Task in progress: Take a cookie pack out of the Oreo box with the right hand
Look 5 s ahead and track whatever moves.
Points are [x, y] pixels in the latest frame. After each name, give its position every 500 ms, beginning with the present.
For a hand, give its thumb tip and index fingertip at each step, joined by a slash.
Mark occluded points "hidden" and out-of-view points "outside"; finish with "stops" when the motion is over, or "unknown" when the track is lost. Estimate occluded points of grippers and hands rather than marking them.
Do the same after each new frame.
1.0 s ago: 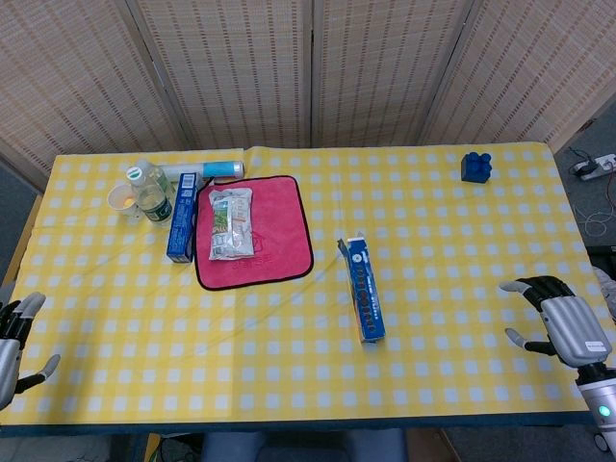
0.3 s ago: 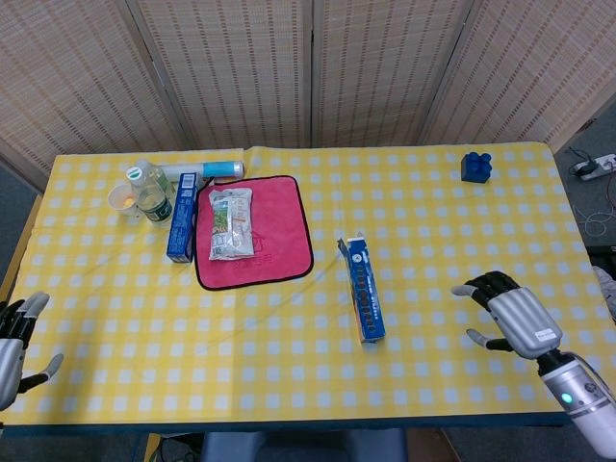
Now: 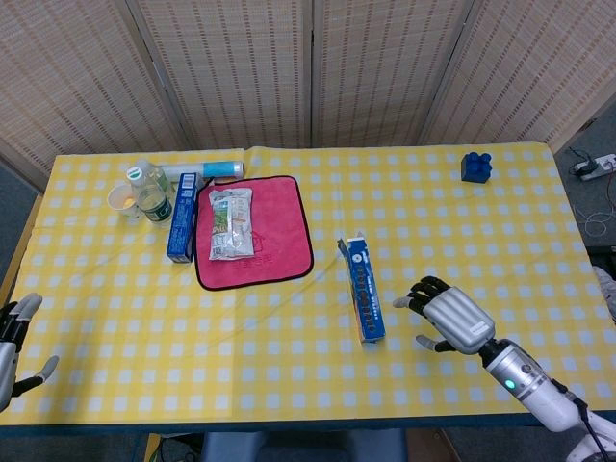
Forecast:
blue and pink Oreo box: [364, 289] [364, 289] [364, 289] [384, 273] [395, 258] [398, 255] [398, 255] [398, 255] [398, 256] [415, 267] [423, 275]
left robot hand: [57, 357]/[40, 296] [51, 360]/[33, 301] [48, 365]/[30, 305] [54, 363]/[38, 303] [55, 361]/[39, 302] [60, 361]/[45, 301] [58, 363]/[42, 303] [58, 364]/[42, 304] [58, 364]/[42, 304] [64, 362]/[50, 302] [63, 363]/[49, 303]
right robot hand: [417, 337]/[394, 304] [367, 348]/[336, 322] [367, 348]/[334, 326] [427, 325]/[400, 298] [444, 304]/[424, 267] [468, 290]/[451, 239] [436, 280]/[423, 232] [429, 283]/[424, 245] [435, 280]/[429, 244] [466, 281]/[448, 244] [469, 279]/[449, 248]

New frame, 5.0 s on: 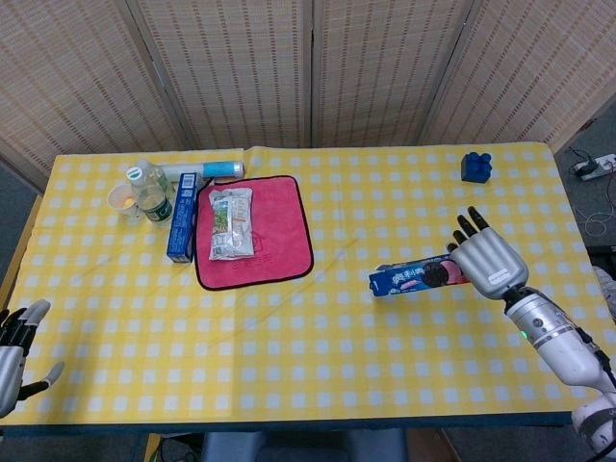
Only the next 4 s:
blue and pink Oreo box: [423, 275] [443, 254] [458, 242] [403, 230] [366, 238] [344, 259] [368, 260] [409, 268] [409, 268]
right robot hand: [469, 279]/[449, 248] [475, 266]/[456, 234] [485, 254]/[470, 218] [432, 240]/[422, 207] [372, 248]/[366, 214] [357, 262]/[347, 229] [395, 263]/[386, 217] [447, 260]/[455, 199] [485, 272]/[485, 227]

